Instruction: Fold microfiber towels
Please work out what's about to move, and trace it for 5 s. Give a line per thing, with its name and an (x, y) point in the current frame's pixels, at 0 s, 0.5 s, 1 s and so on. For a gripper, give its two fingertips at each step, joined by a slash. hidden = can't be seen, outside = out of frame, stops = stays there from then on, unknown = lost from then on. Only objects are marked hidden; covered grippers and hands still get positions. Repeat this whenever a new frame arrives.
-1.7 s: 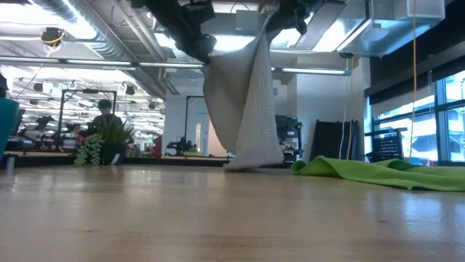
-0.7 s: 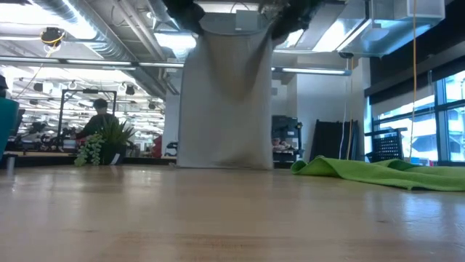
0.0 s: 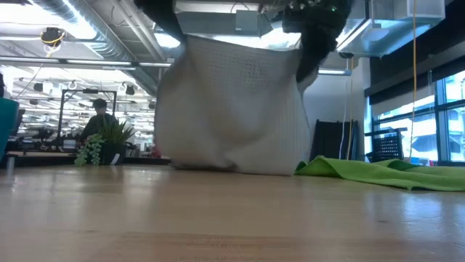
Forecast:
light gray waffle towel: (232, 108) (223, 124) (217, 135) (217, 152) (222, 176) stops
robot's left gripper: (182, 43)/(182, 43) (134, 83)/(134, 83) (108, 115)/(108, 115) (108, 118)/(107, 117) (121, 118)/(115, 117) (122, 118)/(117, 117) (122, 118)/(118, 116) (122, 118)/(118, 116) (122, 118)/(118, 116) (126, 116)/(122, 114) (127, 115)/(123, 113)
robot's right gripper: (297, 82)/(297, 82) (316, 121)/(316, 122) (327, 122)/(327, 123) (326, 119)/(322, 122) (285, 106)/(284, 111) (256, 153)/(256, 152) (256, 163)/(258, 162) (259, 163)/(263, 160) (259, 163)/(264, 161) (262, 164)/(268, 160) (252, 161)/(257, 158)

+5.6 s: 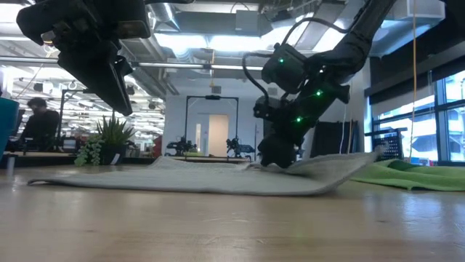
robot's right gripper: (262, 164)/(267, 156) (273, 160)/(279, 152) (255, 159)/(261, 153) (255, 165)/(257, 162) (256, 169)/(257, 167) (258, 169)/(258, 169) (256, 159)/(256, 159) (262, 165)/(264, 164) (266, 168)/(267, 167) (268, 167)/(269, 167) (278, 157)/(278, 157)

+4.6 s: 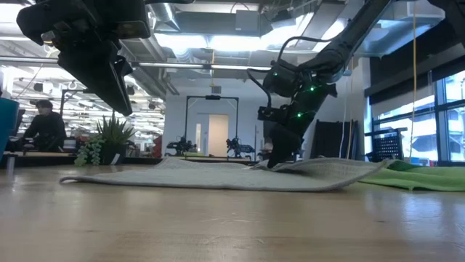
robot's left gripper: (127, 114)/(123, 112) (127, 114)/(123, 112) (134, 113)/(131, 111) stops
robot's right gripper: (268, 166)/(268, 166) (276, 158)/(276, 158) (273, 160)/(273, 159) (276, 167)/(277, 162) (277, 167)/(279, 163) (274, 163)/(278, 160) (274, 167)/(278, 165) (282, 169)/(286, 165) (273, 164)/(277, 162) (288, 171)/(292, 168) (290, 168)/(294, 164)

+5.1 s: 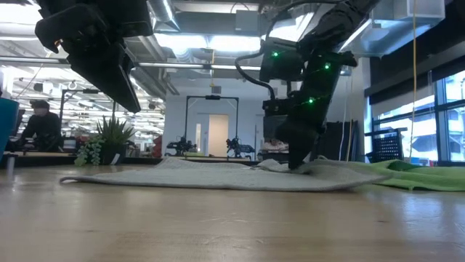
light gray waffle towel: (230, 175) (231, 175) (232, 175) (232, 175) (233, 175) (236, 174) (239, 173) stops
robot's left gripper: (137, 112)/(134, 111) (137, 112)/(134, 111) (137, 112)/(134, 110) (168, 120)/(170, 121) (175, 165)/(178, 166) (169, 176)/(172, 178) stops
robot's right gripper: (291, 169)/(294, 164) (296, 172)/(298, 167) (298, 167)/(299, 167) (301, 168)/(301, 168) (301, 169)/(302, 169) (301, 166)/(302, 166) (307, 154)/(307, 154) (312, 160)/(314, 160) (301, 157)/(310, 156) (270, 154)/(277, 153) (278, 162)/(283, 159)

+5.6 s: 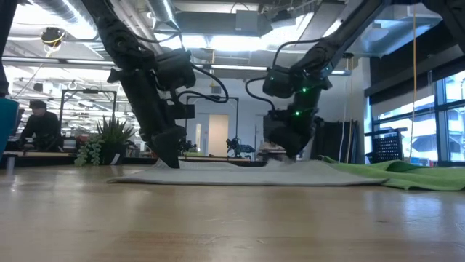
teal plastic bin: (6, 127) (6, 127) (6, 127) (6, 127) (6, 127) (6, 127) (9, 124) (11, 131) (12, 140) stops
robot's left gripper: (168, 177)/(170, 179) (164, 168)/(166, 171) (170, 141)/(170, 141) (141, 139)/(133, 137) (136, 150)/(127, 150) (145, 154)/(136, 153) (128, 182)/(118, 184) (128, 184)/(119, 186) (132, 173)/(123, 174) (120, 183)/(113, 184) (117, 184)/(117, 184)
robot's right gripper: (288, 158)/(295, 154) (293, 146)/(299, 143) (291, 136)/(292, 132) (325, 146)/(315, 144) (334, 169)/(322, 166) (337, 170)/(325, 167) (346, 173)/(333, 170) stops

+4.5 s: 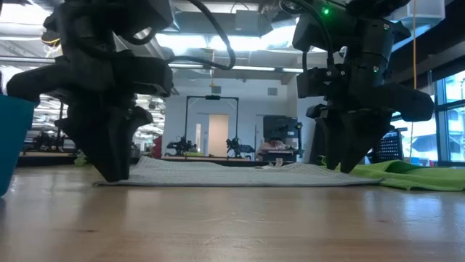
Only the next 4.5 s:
light gray waffle towel: (235, 175) (234, 174) (232, 174) (231, 172) (228, 168) (225, 149) (221, 127) (218, 104) (217, 90) (221, 96)
robot's left gripper: (120, 183)/(113, 184) (117, 184)/(117, 184) (115, 171)/(115, 171) (114, 170)/(114, 170) (107, 164)/(107, 164) (125, 114)/(125, 114) (157, 49)/(157, 49) (174, 15)/(174, 15) (167, 13)/(167, 13) (182, 17)/(182, 17)
robot's right gripper: (344, 173)/(331, 170) (344, 173)/(331, 170) (351, 180)/(337, 176) (347, 193)/(342, 191) (337, 162)/(336, 162) (318, 123)/(318, 123) (290, 70)/(290, 70) (274, 31)/(274, 31) (272, 31)/(272, 31) (272, 36)/(272, 36)

